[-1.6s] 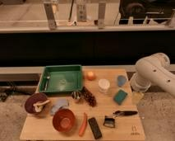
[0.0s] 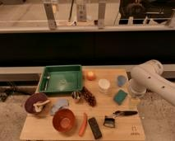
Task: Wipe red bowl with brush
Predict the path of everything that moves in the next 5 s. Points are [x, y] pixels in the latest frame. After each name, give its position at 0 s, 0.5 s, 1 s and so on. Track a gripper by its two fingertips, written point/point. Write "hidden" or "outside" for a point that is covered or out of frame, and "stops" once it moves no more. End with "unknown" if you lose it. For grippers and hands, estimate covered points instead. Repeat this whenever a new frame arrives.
robot's right gripper: [131, 108]/[126, 88] [130, 112]/[124, 93] [129, 116]/[122, 96] [128, 118]/[121, 98] [127, 119]/[120, 100] [126, 119]/[119, 100] [126, 120]/[118, 101] [126, 120]/[118, 102] [126, 121]/[118, 103] stops

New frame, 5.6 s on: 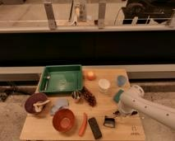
black-handled brush: [119, 117] [119, 117] [109, 113] [99, 109] [89, 106] [83, 106] [73, 111] [69, 113] [70, 112] [70, 109] [70, 109]
robot's right gripper: [122, 119]/[117, 108] [120, 111]/[119, 110] [114, 105]/[114, 104] [101, 101]/[101, 100] [91, 99]/[90, 98] [86, 99]/[86, 98] [76, 103]/[76, 102] [72, 105]/[71, 103] [72, 103]/[71, 102] [73, 99]/[73, 98] [67, 104]/[66, 103]

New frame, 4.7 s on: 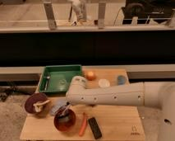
black-handled brush: [69, 108] [70, 111] [72, 113] [72, 115] [66, 113] [69, 115] [73, 116] [73, 114] [71, 115] [70, 117] [71, 118]
red bowl: [65, 120] [64, 121] [63, 122] stops
robot's right gripper: [71, 100]/[70, 99] [66, 106]/[65, 105] [71, 107]/[70, 106] [73, 104]/[73, 103] [67, 103]/[66, 102] [70, 106]/[69, 105] [75, 107]/[74, 106] [74, 104]/[74, 103] [69, 103]/[68, 102] [68, 107]/[68, 106] [72, 109]/[72, 108]

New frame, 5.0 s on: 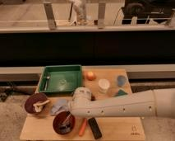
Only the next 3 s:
black-handled brush: [71, 118] [71, 116] [69, 113] [68, 115] [70, 119] [73, 117] [71, 114]
robot's right gripper: [72, 109]/[72, 108] [73, 106]/[73, 105] [70, 104]/[69, 103] [68, 105]/[67, 104] [70, 110]/[69, 109] [73, 107]/[72, 106] [71, 104]/[70, 103]

